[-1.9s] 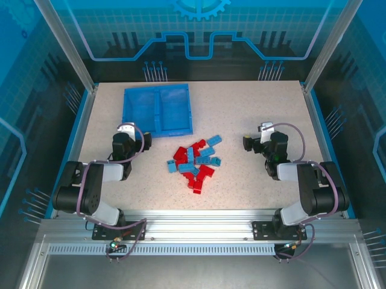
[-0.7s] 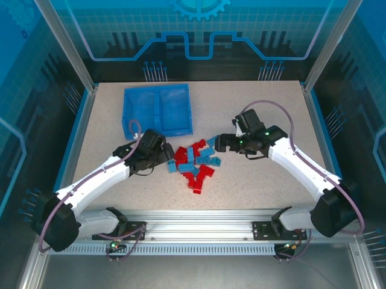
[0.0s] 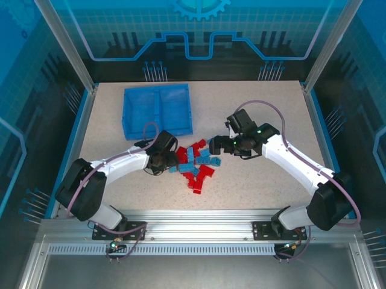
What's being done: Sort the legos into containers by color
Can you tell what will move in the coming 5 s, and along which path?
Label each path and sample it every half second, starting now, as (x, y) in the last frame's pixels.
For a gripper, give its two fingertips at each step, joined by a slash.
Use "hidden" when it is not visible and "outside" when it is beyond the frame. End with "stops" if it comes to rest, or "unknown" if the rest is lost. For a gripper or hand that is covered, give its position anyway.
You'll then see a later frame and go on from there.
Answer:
small blue lego brick: (172, 166) (167, 169) (163, 170) hidden hidden (139, 120) stops
robot's left gripper: (161, 168)/(174, 162) (162, 170)/(172, 166) (161, 171)/(169, 168) (149, 140)/(157, 136) (135, 110)/(142, 106) (132, 107)/(142, 99) (150, 125)/(165, 126) (147, 143)/(164, 159) (150, 145)/(166, 162) (151, 146)/(166, 163) (130, 138)/(153, 145)
robot's right gripper: (213, 149)/(234, 150) (213, 149)/(234, 150) (209, 148)/(230, 149) (202, 147)/(223, 146) (206, 147)/(227, 145) (208, 146)/(230, 145) (198, 137)/(211, 141) (201, 141)/(208, 144) (198, 141)/(206, 145) (200, 141)/(203, 143) (182, 111)/(186, 110)

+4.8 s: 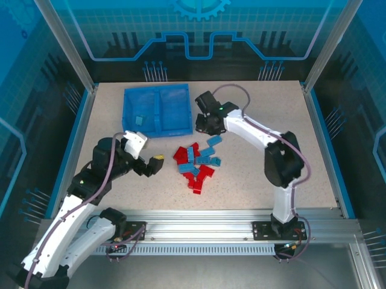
long blue lego brick: (191, 155) (191, 155) (191, 155) (191, 155) (190, 155) (188, 154) (175, 140) (148, 114) (147, 111) (152, 108) (152, 108)
robot's left gripper: (143, 142)/(162, 156) (120, 143)/(144, 141) (121, 147)/(144, 142) (144, 153)/(164, 146) (180, 151)/(194, 149) (186, 152)/(191, 152) (174, 136)/(178, 135) (130, 107)/(134, 106) (135, 106)/(142, 104) (135, 100)/(143, 98) (149, 145)/(162, 157)
robot's right gripper: (200, 129)/(205, 130) (167, 100)/(171, 99) (167, 117)/(175, 114) (194, 105)/(207, 103) (220, 142)/(241, 141) (220, 143)/(241, 143) (220, 142)/(241, 142) (221, 140)/(242, 141) (224, 140)/(245, 141) (209, 146)/(229, 146) (192, 141)/(204, 143)

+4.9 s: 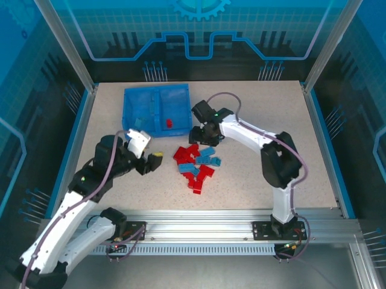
red lego brick: (194, 148) (194, 149) (194, 151) hidden hidden hidden (178, 125) hidden hidden hidden (178, 125)
long red lego brick: (180, 153) (180, 153) (180, 153) (180, 153) (180, 153) (180, 153) (180, 153) (180, 153) (176, 155) (169, 155) (173, 114)
robot's left gripper: (151, 144)/(162, 153) (148, 145)/(164, 165) (149, 146)/(164, 166) (139, 139)/(160, 154) (125, 142)/(148, 140) (132, 155)/(152, 146) (156, 158)/(177, 153) (170, 150)/(189, 147) (171, 152)/(181, 151) (165, 151)/(171, 150) (167, 109)/(174, 108)
robot's right gripper: (193, 142)/(206, 143) (190, 146)/(200, 148) (194, 145)/(198, 146) (188, 118)/(193, 118) (166, 109)/(169, 107) (167, 113)/(175, 107) (198, 117)/(212, 110) (205, 142)/(224, 135) stops

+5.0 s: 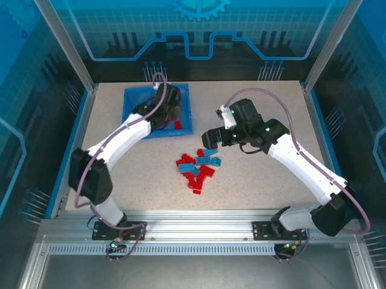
long red lego brick: (173, 114) (175, 114) hidden (179, 109) stops
long blue lego brick: (186, 168) (186, 168) (186, 168) (186, 168) (186, 168) (181, 151) (176, 133) (144, 96) hidden (143, 109) (143, 109)
robot's left gripper: (168, 108)/(174, 107) (166, 102)/(176, 101) (174, 108)/(185, 111) (179, 158)/(182, 176) (184, 159)/(186, 176) (185, 165)/(186, 171) (184, 149)/(186, 156) (140, 102)/(148, 103) (136, 113)/(144, 110) (134, 107)/(143, 102) (156, 131)/(167, 142)
robot's right gripper: (205, 140)/(224, 134) (210, 136)/(230, 130) (209, 138)/(229, 132) (213, 154)/(230, 146) (214, 155)/(231, 147) (217, 155)/(234, 147) (216, 154)/(233, 146) (213, 148)/(230, 141) (215, 146)/(233, 140) (218, 143)/(237, 140) (208, 141)/(224, 143)

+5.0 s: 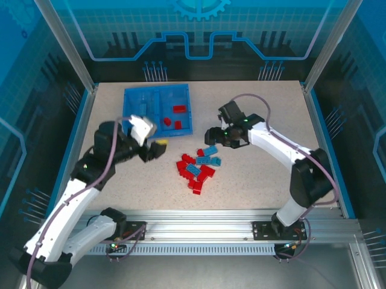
small red lego brick: (200, 153) (200, 153) (201, 153) (201, 154) hidden hidden (168, 126) (168, 126) hidden (168, 126) (168, 126)
robot's left gripper: (156, 130)/(167, 141) (157, 155)/(167, 177) (158, 154)/(168, 176) (158, 153)/(168, 175) (151, 145)/(165, 166) (142, 139)/(160, 156) (141, 138)/(160, 155) (163, 122)/(182, 131) (213, 129)/(229, 135) (211, 138)/(223, 143) (213, 139)/(218, 141)
robot's right gripper: (208, 141)/(224, 143) (196, 148)/(204, 146) (196, 151)/(201, 149) (197, 153)/(201, 152) (184, 118)/(188, 116) (170, 111)/(174, 108) (169, 105)/(176, 101) (222, 122)/(239, 119) (241, 146)/(261, 145) (241, 148)/(260, 149) (239, 150)/(258, 150)

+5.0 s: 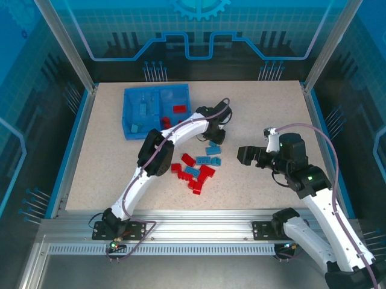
long blue lego brick: (215, 140) hidden hidden (147, 125) (151, 125) hidden (151, 125) (151, 125) (151, 125) hidden hidden
robot's left gripper: (213, 139)/(218, 141) (204, 99)/(211, 101) (144, 107)/(150, 106) (138, 119)/(147, 117) (137, 106)/(147, 103) (160, 143)/(170, 158) (164, 156)/(170, 180) (164, 156)/(170, 181) (157, 145)/(169, 166) (153, 140)/(167, 160) (152, 140)/(167, 160)
robot's right gripper: (239, 150)/(258, 150) (237, 147)/(255, 148) (233, 146)/(251, 147) (231, 144)/(249, 145) (225, 145)/(244, 147) (188, 159)/(203, 150) (183, 159)/(191, 152) (186, 159)/(189, 157) (178, 113)/(183, 110) (168, 112)/(173, 109) (167, 112)/(174, 108)

